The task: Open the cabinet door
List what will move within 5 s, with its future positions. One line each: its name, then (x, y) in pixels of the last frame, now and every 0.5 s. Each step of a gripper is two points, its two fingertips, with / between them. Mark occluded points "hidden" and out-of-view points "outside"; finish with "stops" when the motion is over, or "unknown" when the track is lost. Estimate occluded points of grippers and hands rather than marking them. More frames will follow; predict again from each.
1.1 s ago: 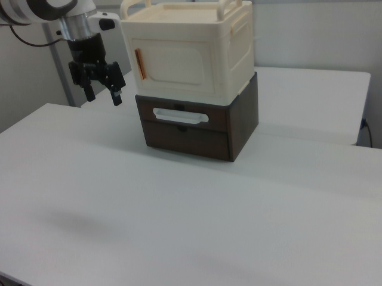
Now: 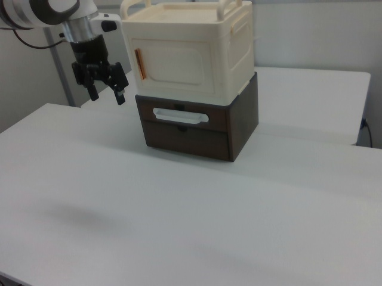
cream cabinet door with orange handle: (174, 66) (174, 66) (174, 66) (174, 66) (174, 66) (174, 66) (173, 66) (170, 71) (168, 75) (169, 79) (176, 84)
gripper: (121, 103)/(97, 100) (128, 88)/(105, 84) (136, 64)/(114, 59) (148, 59)/(126, 57) (151, 59)/(129, 59) (145, 61)/(134, 61) (141, 63)/(137, 63) (134, 78)/(128, 78) (127, 71)/(105, 72) (119, 53)/(95, 53) (127, 63)/(103, 62)

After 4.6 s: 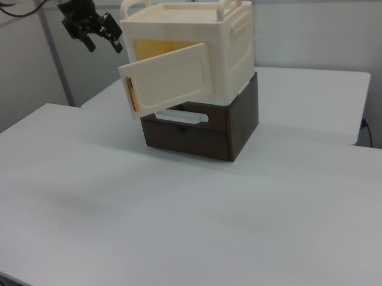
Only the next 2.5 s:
cream cabinet door with orange handle: (169, 80) (178, 84) (186, 89) (188, 89) stops
gripper: (120, 51)/(95, 50) (130, 67)/(106, 66) (150, 81)/(126, 80) (138, 103)/(114, 101) (128, 112)/(103, 109) (128, 113)/(103, 111)

